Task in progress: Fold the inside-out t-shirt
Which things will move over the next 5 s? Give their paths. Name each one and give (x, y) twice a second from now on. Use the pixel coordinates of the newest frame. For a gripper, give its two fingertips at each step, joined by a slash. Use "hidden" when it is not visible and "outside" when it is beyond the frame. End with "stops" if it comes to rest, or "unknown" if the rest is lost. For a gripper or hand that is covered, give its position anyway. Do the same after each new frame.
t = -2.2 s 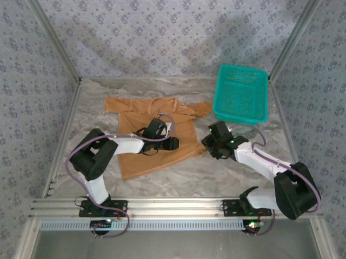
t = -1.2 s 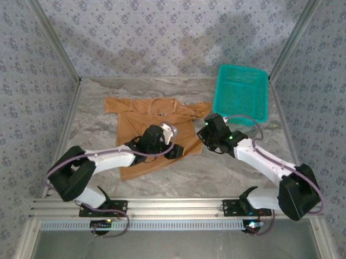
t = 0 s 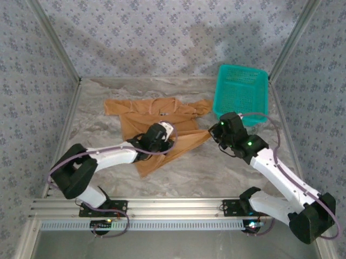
orange t-shirt: (158, 131) (160, 129) (162, 127) (163, 124) (160, 117) (160, 116) (165, 125) (170, 135) (173, 141) (174, 141) (181, 142)
robot's left gripper: (168, 139)/(172, 142) (154, 143)/(154, 143) (173, 128)/(173, 128) (175, 123)/(175, 123) (164, 114)/(164, 114) (150, 108)/(150, 108) (122, 115)/(122, 115) (127, 134)/(128, 132) (154, 128)/(165, 131) (170, 127)/(180, 130) (179, 130)/(179, 130)
robot's right gripper: (212, 130)/(212, 130) (220, 128)/(220, 128) (213, 116)/(220, 121) (181, 144)/(182, 144) (154, 108)/(165, 117) (161, 117)/(162, 118) (170, 93)/(171, 93) (180, 111)/(181, 111) (183, 131)/(184, 132) (185, 130)/(185, 130) (193, 127)/(193, 127)

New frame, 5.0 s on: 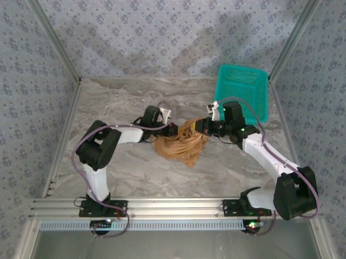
orange t-shirt: (181, 142) (178, 135) (178, 137) (181, 141) (181, 139) (175, 131) (173, 130) (176, 131) (175, 131) (170, 129) (164, 137)
robot's left gripper: (179, 130)/(179, 130) (156, 106)/(156, 106) (146, 123)/(154, 119) (160, 139)/(169, 135) (173, 137)/(177, 134) (160, 93)/(160, 93) (163, 123)/(163, 123) (165, 121)/(165, 121) (163, 120)/(163, 120) (150, 107)/(150, 107) (145, 128)/(145, 128)
robot's right gripper: (192, 127)/(193, 127) (201, 130)/(201, 131) (195, 129)/(195, 130) (194, 129)/(195, 130) (194, 131)/(194, 131) (200, 140)/(200, 140) (193, 142)/(201, 143) (180, 140)/(184, 140) (175, 135)/(180, 136) (172, 111)/(172, 111) (192, 126)/(192, 126)

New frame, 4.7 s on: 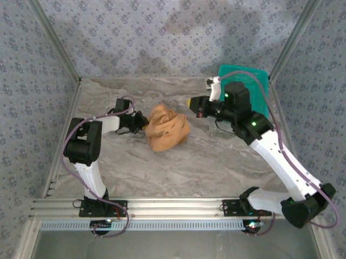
orange t-shirt: (167, 128) (164, 139) (170, 135) (178, 129) (175, 127) (168, 124) (167, 138) (170, 139) (169, 138) (168, 131) (170, 133)
robot's left gripper: (148, 123)/(148, 123) (147, 123)/(147, 123) (170, 104)/(170, 104) (164, 127)/(164, 127) (163, 121)/(163, 121) (141, 119)/(141, 119) (139, 125)/(148, 123) (168, 126)/(179, 129) (172, 122)/(172, 122) (148, 99)/(148, 99) (147, 116)/(147, 116)
robot's right gripper: (188, 101)/(188, 101) (185, 135)/(189, 136) (180, 120)/(190, 126) (191, 128)/(200, 133) (188, 137)/(192, 139) (188, 120)/(188, 120) (183, 157)/(192, 157) (204, 139)/(211, 142) (187, 136)/(197, 140) (203, 129)/(203, 129) (208, 142)/(211, 143)

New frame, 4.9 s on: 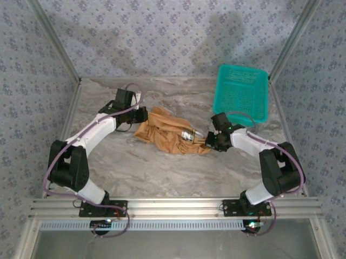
orange t-shirt: (170, 133) (170, 129) (170, 129) (166, 123) (166, 123) (168, 131) (165, 128) (159, 116) (156, 115) (158, 127) (160, 131)
robot's left gripper: (146, 116)/(146, 116) (151, 97)/(151, 97) (146, 99)/(146, 99) (130, 87)/(130, 87) (139, 106)/(143, 105) (133, 122)/(142, 120) (131, 134)/(139, 129) (121, 115)/(121, 115) (102, 108)/(102, 108) (106, 128)/(106, 128) (100, 109)/(100, 109)
robot's right gripper: (209, 145)/(210, 146) (190, 130)/(202, 132) (184, 123)/(184, 123) (193, 102)/(193, 102) (194, 115)/(195, 116) (178, 120)/(187, 122) (167, 135)/(169, 135) (180, 92)/(180, 92) (199, 108)/(199, 108) (204, 134)/(204, 134) (212, 117)/(212, 117)

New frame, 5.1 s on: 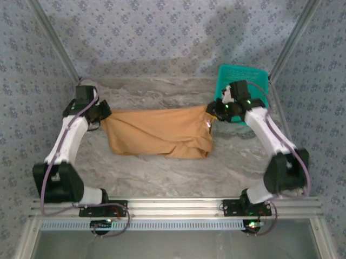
orange t-shirt: (161, 132) (158, 135) (157, 136) (159, 136) (163, 137) (168, 137) (167, 137) (166, 139) (167, 136) (167, 137) (166, 139)
robot's left gripper: (106, 112)/(106, 112) (122, 115)/(130, 113) (123, 135)/(131, 131) (132, 130)/(140, 128) (160, 120)/(171, 125) (183, 127)/(185, 128) (181, 125)/(181, 125) (181, 128)/(181, 128) (171, 124)/(171, 124) (172, 129)/(172, 129) (174, 130)/(174, 130)
robot's right gripper: (207, 112)/(210, 114) (191, 125)/(201, 126) (181, 145)/(192, 141) (187, 131)/(187, 131) (193, 115)/(193, 115) (197, 114)/(197, 114) (199, 118)/(205, 118) (189, 125)/(194, 126) (205, 112)/(206, 112) (199, 115)/(204, 116) (188, 127)/(194, 128)

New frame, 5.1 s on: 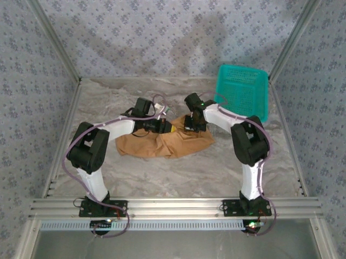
robot's left gripper: (173, 129)/(174, 129) (167, 127)/(168, 127) (172, 131)/(172, 131) (173, 133)/(173, 133) (172, 133)/(173, 133) (176, 131)/(176, 131) (181, 130)/(181, 130) (181, 130)/(181, 130) (176, 128)/(176, 128) (178, 126)/(178, 126) (185, 129)/(185, 129)
robot's right gripper: (190, 130)/(191, 130) (196, 113)/(196, 113) (203, 142)/(209, 144) (184, 131)/(194, 130) (194, 124)/(194, 124) (207, 106)/(207, 106) (196, 129)/(202, 128) (196, 137)/(202, 136) (198, 118)/(198, 118) (208, 128)/(208, 128) (213, 131)/(217, 132)

